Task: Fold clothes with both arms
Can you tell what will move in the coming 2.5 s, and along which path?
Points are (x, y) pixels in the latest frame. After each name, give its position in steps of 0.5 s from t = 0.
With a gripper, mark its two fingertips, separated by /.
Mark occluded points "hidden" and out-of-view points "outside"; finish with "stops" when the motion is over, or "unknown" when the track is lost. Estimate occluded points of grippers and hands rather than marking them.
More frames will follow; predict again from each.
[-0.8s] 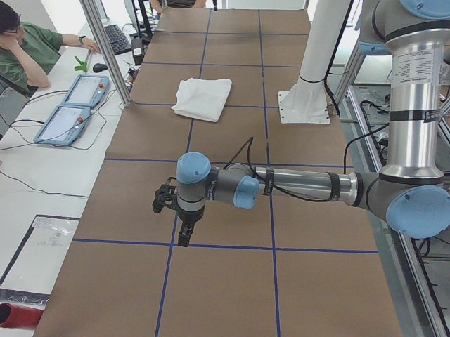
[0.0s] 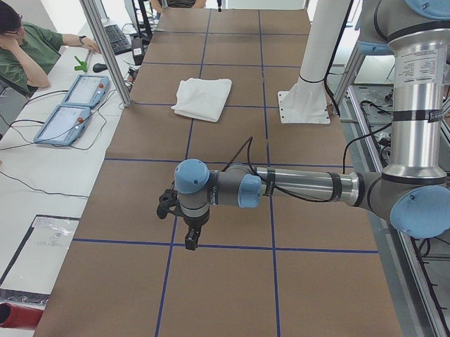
robot's right gripper: (221, 12)/(220, 7) (220, 2)/outside (223, 1)/outside stops

